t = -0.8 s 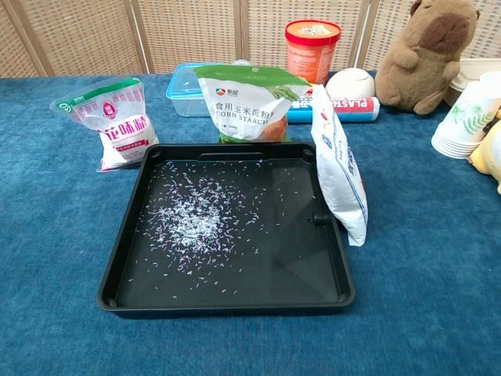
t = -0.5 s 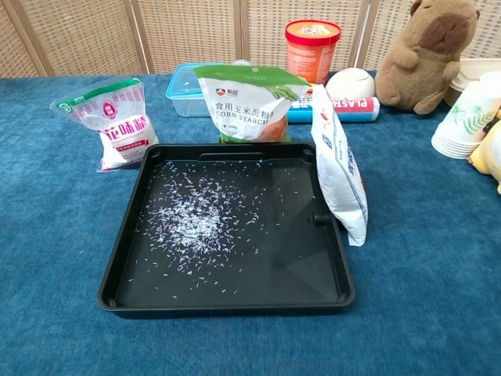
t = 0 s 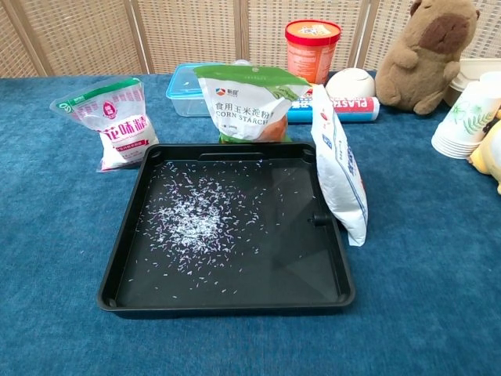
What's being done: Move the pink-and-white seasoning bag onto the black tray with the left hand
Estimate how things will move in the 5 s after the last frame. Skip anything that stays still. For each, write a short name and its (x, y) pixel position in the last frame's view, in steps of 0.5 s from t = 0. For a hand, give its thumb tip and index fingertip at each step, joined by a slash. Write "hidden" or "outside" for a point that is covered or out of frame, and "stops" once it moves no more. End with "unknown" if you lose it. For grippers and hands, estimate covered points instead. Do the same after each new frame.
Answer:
pink-and-white seasoning bag: (114, 121) (114, 121) (114, 121) (115, 121) (116, 121) (118, 124) (106, 108) (86, 100) (98, 117) (120, 152) (131, 167)
left robot hand: outside (21, 161)/(19, 81) (71, 160)/(66, 89) (105, 165)/(104, 92) (124, 163)/(122, 98) (128, 157)/(125, 111) (108, 138)/(114, 97) (81, 122)/(96, 88) (81, 114)/(106, 89) (100, 120)/(128, 106) (105, 131)/(132, 120)

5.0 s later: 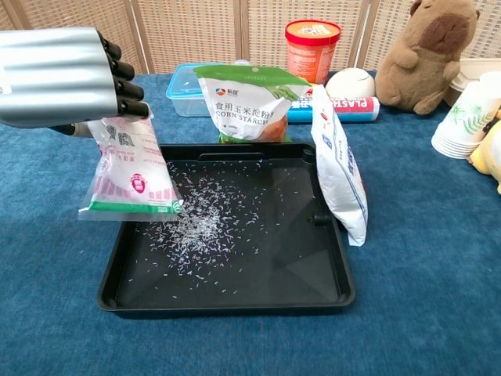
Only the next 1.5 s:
pink-and-white seasoning bag: (131, 167) (111, 152) (98, 147) (108, 179)
left robot hand: (105, 131)/(132, 120) (87, 142)/(100, 121) (73, 157)/(80, 118) (77, 179)/(101, 103)

